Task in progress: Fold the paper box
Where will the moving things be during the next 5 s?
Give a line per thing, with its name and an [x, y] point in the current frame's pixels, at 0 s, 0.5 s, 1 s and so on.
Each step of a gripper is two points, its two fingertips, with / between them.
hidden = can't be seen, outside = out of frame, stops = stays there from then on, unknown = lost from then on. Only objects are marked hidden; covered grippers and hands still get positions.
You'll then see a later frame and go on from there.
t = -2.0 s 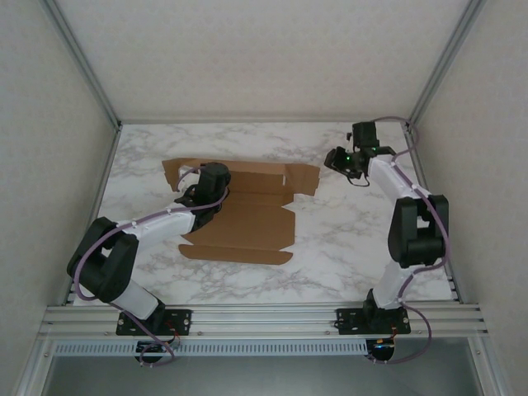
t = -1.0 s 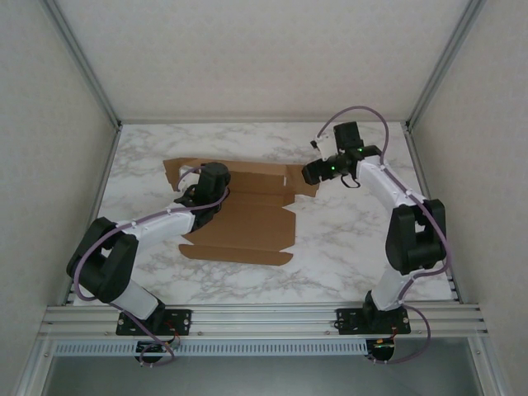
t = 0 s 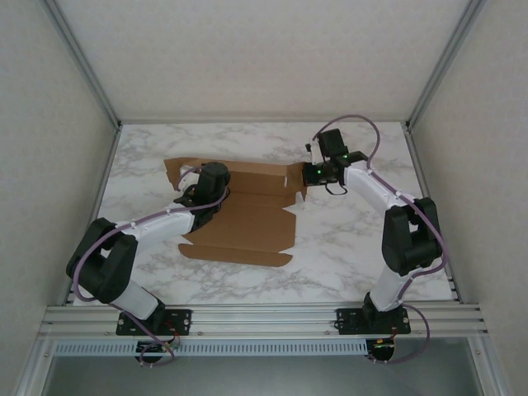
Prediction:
robot's right gripper: [306, 178]/[306, 178] [302, 180]/[305, 182] [312, 169]/[327, 173] [336, 150]/[344, 153] [318, 173]/[327, 173] [314, 187]/[322, 185] [307, 190]/[315, 186] [302, 193]/[308, 188] [300, 193]/[306, 188] [326, 150]/[337, 145] [318, 177]/[325, 171]

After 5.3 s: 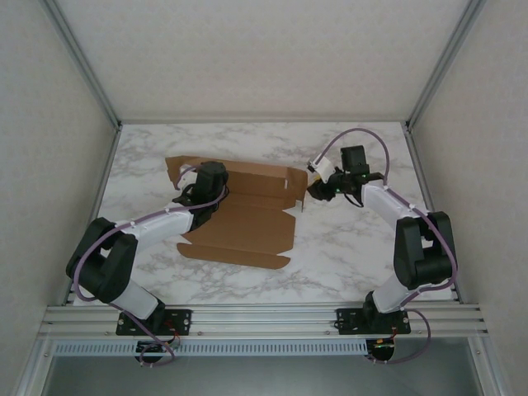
robot's right gripper: [308, 188]/[314, 181] [300, 194]/[305, 187] [302, 193]/[306, 185] [305, 189]/[309, 180] [296, 191]/[301, 180] [289, 198]/[293, 188] [287, 197]/[292, 187] [283, 194]/[289, 187] [285, 190]/[289, 186] [282, 188]/[289, 185] [281, 186]/[290, 183]

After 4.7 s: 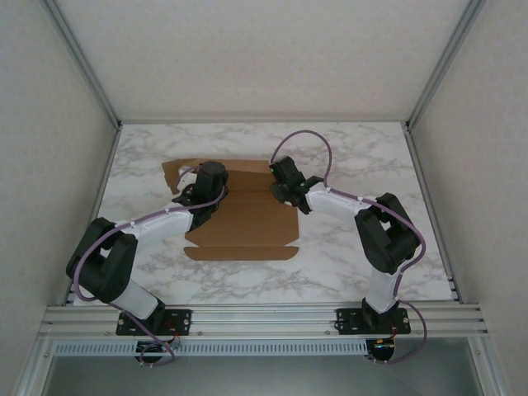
robot's right gripper: [283, 187]/[290, 184] [280, 185]/[289, 181] [286, 180]/[287, 180] [281, 179]/[289, 178] [270, 193]/[293, 185] [281, 169]/[300, 169] [280, 163]/[291, 166] [281, 163]/[293, 165] [291, 177]/[309, 178] [278, 190]/[292, 187] [282, 179]/[288, 178]

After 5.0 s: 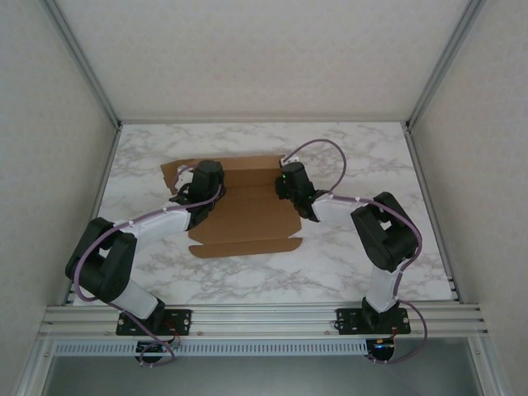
brown cardboard box: [237, 205] [237, 205] [246, 208] [253, 209] [259, 209] [262, 208] [263, 210] [263, 210] [263, 211] [263, 209] [262, 205]
robot's left gripper: [215, 167]/[214, 165] [214, 167]/[214, 164] [216, 174]/[216, 164] [215, 189]/[222, 175] [183, 166]/[197, 157] [215, 173]/[228, 167] [212, 165]/[225, 160] [211, 169]/[223, 165] [219, 177]/[229, 171] [227, 171]/[230, 168] [203, 177]/[212, 172]
robot's right gripper: [282, 179]/[288, 178] [284, 177]/[285, 177] [288, 183]/[289, 183] [306, 184]/[307, 184] stops

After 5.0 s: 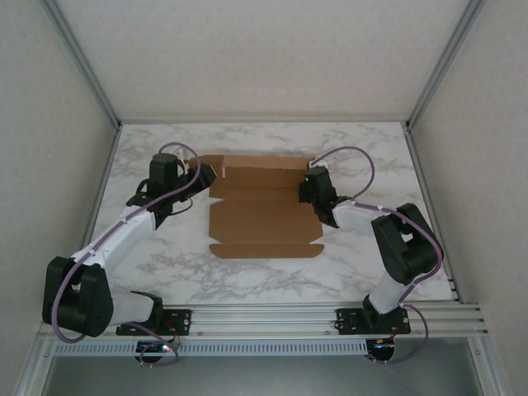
robot's left gripper: [203, 177]/[212, 172] [209, 197]/[216, 194] [207, 190]/[217, 185] [215, 184]/[220, 182] [225, 184]/[231, 182] [224, 184]/[232, 182] [190, 181]/[201, 177] [169, 168]/[190, 166] [187, 164]/[201, 167] [200, 162]/[201, 163] [207, 163]/[210, 164]

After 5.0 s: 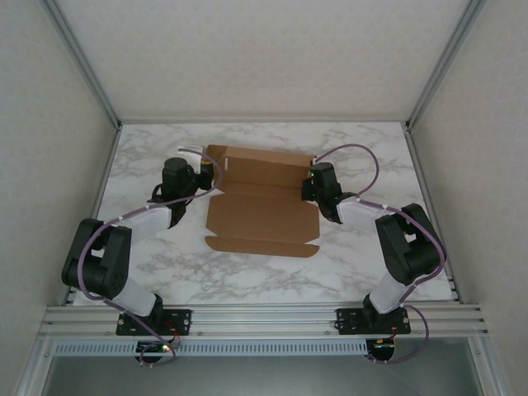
brown cardboard box: [262, 201] [265, 205] [263, 205] [263, 207] [263, 207] [265, 209] [266, 211] [263, 209] [264, 209] [267, 210] [269, 212]
robot's left gripper: [207, 163]/[210, 164] [203, 171]/[206, 171] [188, 173]/[200, 171] [168, 146]/[181, 144] [182, 157]/[191, 153] [202, 173]/[209, 170] [204, 181]/[213, 177] [194, 178]/[204, 173] [197, 182]/[208, 180] [206, 188]/[217, 187] [211, 187]/[222, 188]

